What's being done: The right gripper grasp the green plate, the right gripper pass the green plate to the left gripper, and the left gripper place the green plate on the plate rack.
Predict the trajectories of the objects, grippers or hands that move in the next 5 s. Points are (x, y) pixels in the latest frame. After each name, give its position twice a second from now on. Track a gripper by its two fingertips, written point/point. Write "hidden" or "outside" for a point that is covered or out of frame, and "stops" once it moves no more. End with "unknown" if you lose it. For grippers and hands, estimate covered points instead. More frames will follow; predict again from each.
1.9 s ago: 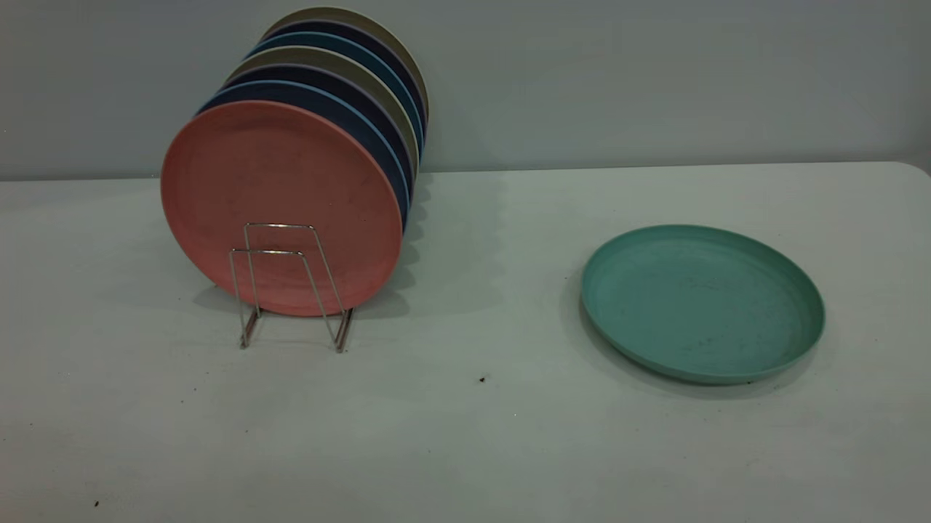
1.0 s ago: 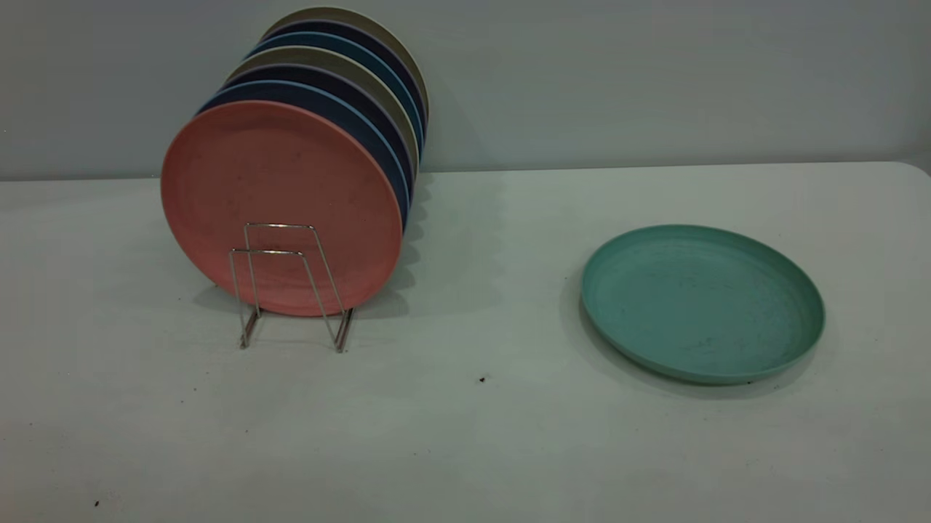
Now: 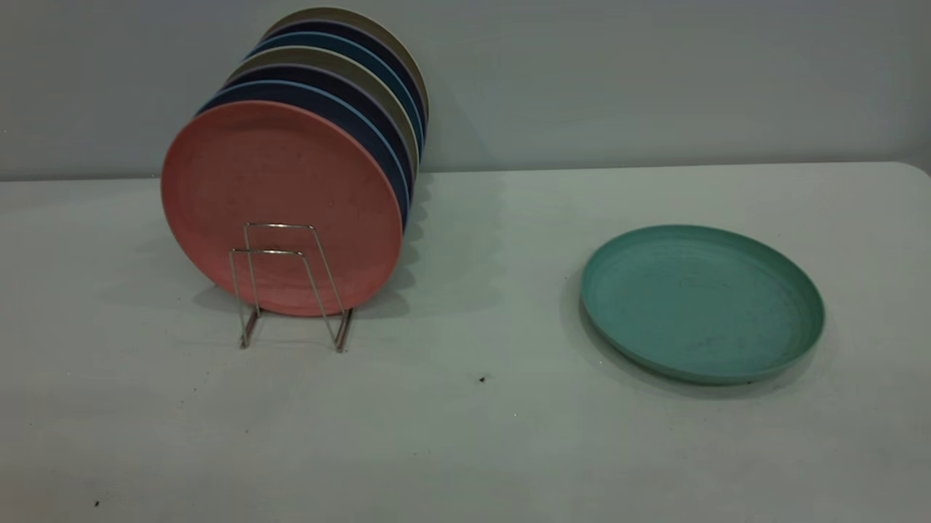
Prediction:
green plate: (703, 304) (703, 304) (703, 304) (703, 304) (703, 304) (703, 304) (708, 298) (680, 264) (534, 278) (485, 275) (435, 273)
robot's left gripper: outside outside outside outside outside outside outside (98, 196)/(152, 174) (177, 214)/(223, 187) (221, 201)/(264, 173) (225, 208)/(271, 186)
robot's right gripper: outside outside (799, 204)/(854, 217) (819, 268)/(862, 288) (795, 286)/(834, 305) (781, 297)/(812, 317) (805, 313)/(805, 314) (782, 256)/(783, 257) (637, 243)/(638, 243) (513, 217)/(514, 217) (500, 216)/(502, 217)

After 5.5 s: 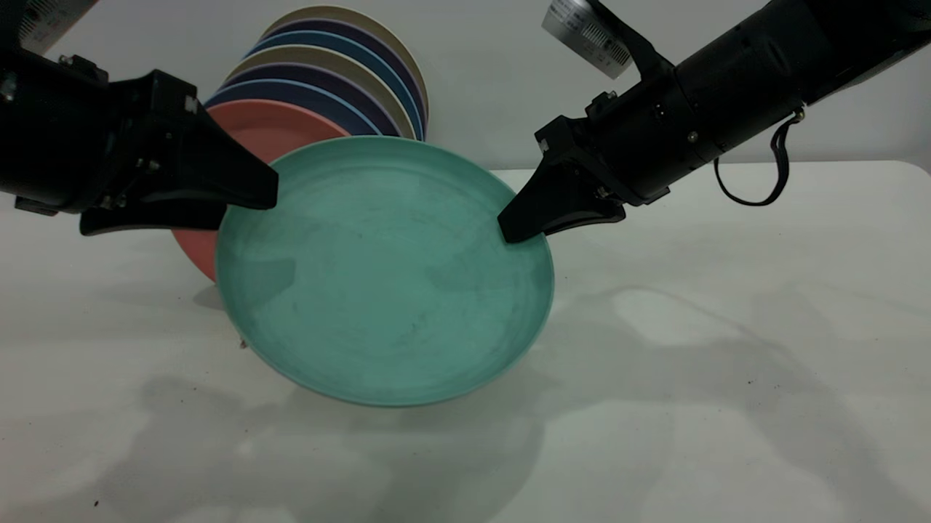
green plate: (384, 270) (354, 248) (325, 226) (305, 208) (299, 197) (268, 168) (205, 116) (209, 108) (222, 141) (233, 188) (259, 228)
robot's left gripper: (229, 212)/(275, 191) (222, 221)/(269, 203) (215, 232)/(262, 217) (243, 215)/(262, 205) (201, 204)/(214, 207) (221, 146)/(217, 163) (173, 48)/(168, 66) (190, 42)/(188, 59) (203, 79)/(202, 96) (217, 127)/(216, 143) (225, 150)/(222, 174)
robot's right gripper: (506, 229)/(507, 229) (513, 237)/(514, 237) (505, 208)/(506, 208) (452, 145)/(457, 148) (533, 156)/(573, 182) (673, 204)/(706, 220) (687, 208)/(722, 218) (688, 208)/(723, 218) stops

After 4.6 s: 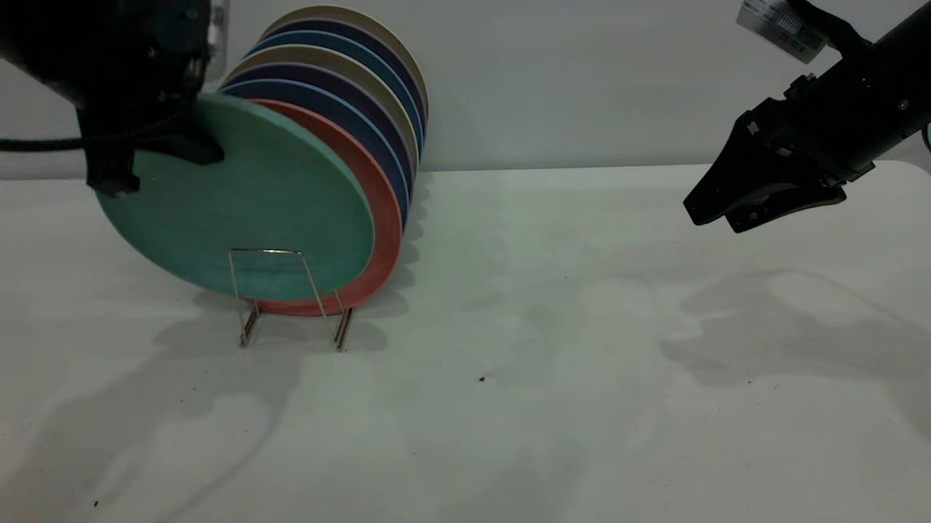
green plate: (236, 198) (263, 234) stops
robot's left gripper: (220, 138)/(218, 153) (225, 145)/(222, 178) (228, 129)/(223, 186) (218, 97)/(221, 160) outside/(204, 40) (26, 98)/(94, 95) outside outside outside outside outside
robot's right gripper: (692, 214)/(727, 222) (692, 214)/(727, 222) (692, 214)/(727, 222) (700, 225)/(736, 232) (710, 230)/(746, 236) (916, 115)/outside outside outside outside outside outside

